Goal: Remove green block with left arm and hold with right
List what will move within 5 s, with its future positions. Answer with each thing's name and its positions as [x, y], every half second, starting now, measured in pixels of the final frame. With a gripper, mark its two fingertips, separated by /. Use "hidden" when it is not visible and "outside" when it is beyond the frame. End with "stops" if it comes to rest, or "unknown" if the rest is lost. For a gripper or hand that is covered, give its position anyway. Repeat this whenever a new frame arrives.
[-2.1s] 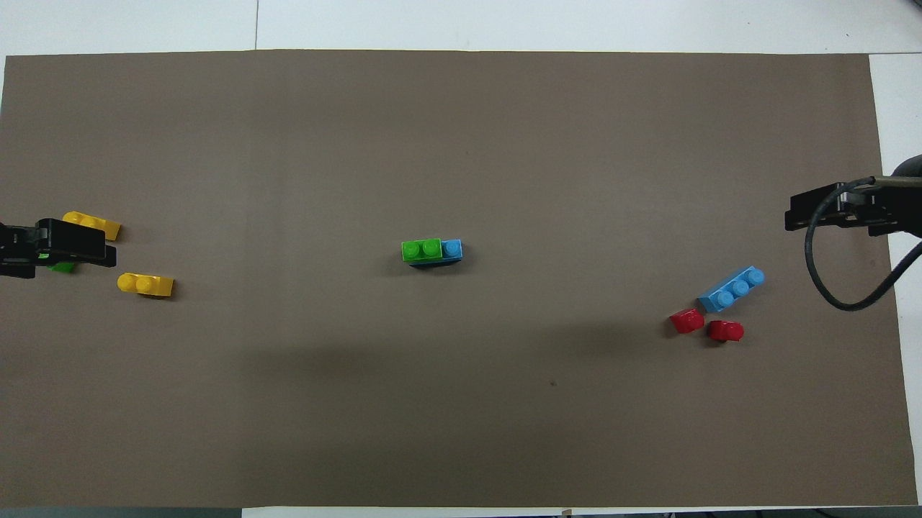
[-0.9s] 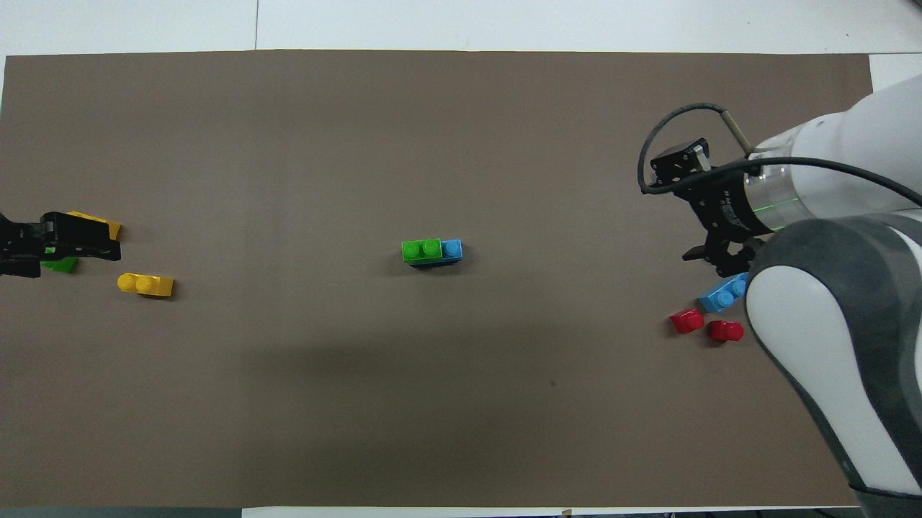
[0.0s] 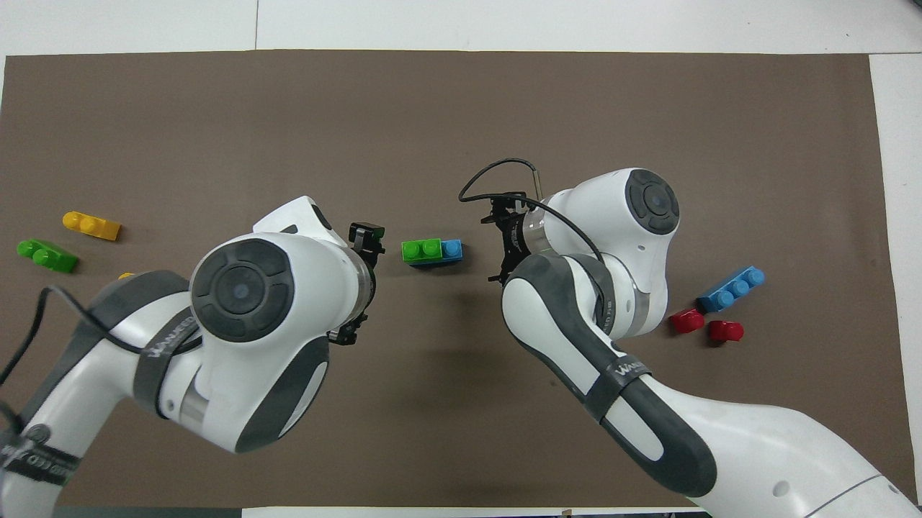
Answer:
green block: [422, 250] [422, 250] [424, 252] [425, 254] [424, 249] [418, 242] [369, 229] [300, 209] [157, 186] [172, 177] [175, 180]
long blue block: [435, 253] [435, 253] [435, 256] [435, 259] [435, 256] [435, 256] [435, 252] [474, 228] [696, 190] [698, 208] [693, 217]
robot's left gripper: [375, 249]/[360, 310] [388, 224]/[402, 280] [399, 209]/[414, 260] [404, 212]/[418, 260] [411, 232]/[414, 247] [406, 226]/[409, 242] [358, 215]/[362, 232] [236, 180]/[238, 197] [151, 167]/[150, 184] [166, 159]/[166, 174] [168, 162]/[167, 176]
robot's right gripper: [493, 276]/[486, 224] [465, 283]/[459, 233] [447, 281]/[441, 245] [446, 268]/[444, 249] [446, 264]/[443, 245] [445, 264]/[443, 245] [447, 262]/[445, 243] [549, 201]/[539, 184] [708, 191]/[696, 175] [706, 210]/[698, 193] [698, 223]/[691, 206]

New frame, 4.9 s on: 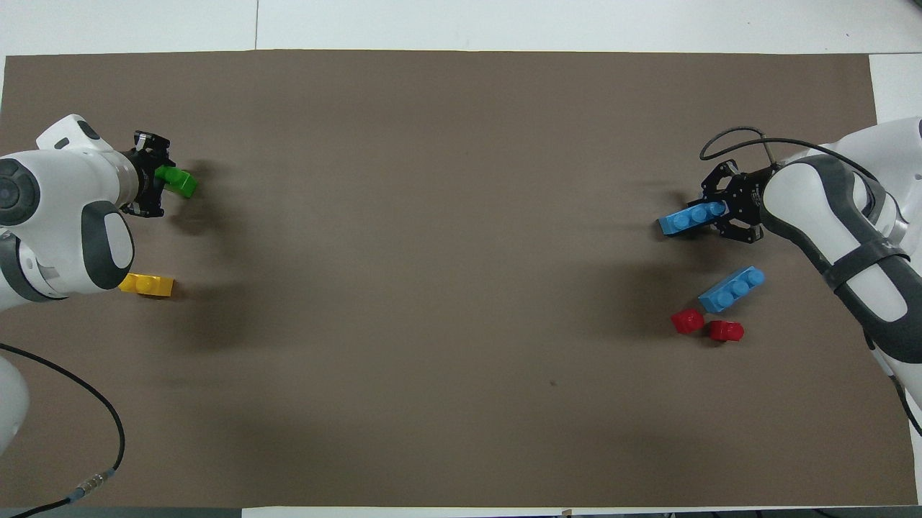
robot's left gripper: [168, 161]/[167, 175] [170, 158]/[166, 187] [174, 155]/[165, 202] [142, 141]/[119, 191] [105, 128]/[58, 174] [71, 175]/outside [76, 232]/outside [89, 248]/[9, 257] [99, 240]/[20, 248] [95, 227]/[15, 235] [96, 226]/[16, 234]
robot's right gripper: [699, 222]/[692, 204] [700, 228]/[689, 200] [725, 218]/[703, 172] [768, 204]/[725, 170] [885, 210]/[812, 194] [878, 210]/[797, 209] [862, 196]/[783, 195] [867, 192]/[787, 191] [888, 192]/[806, 189] [882, 202]/[801, 200] [875, 220]/[793, 218]

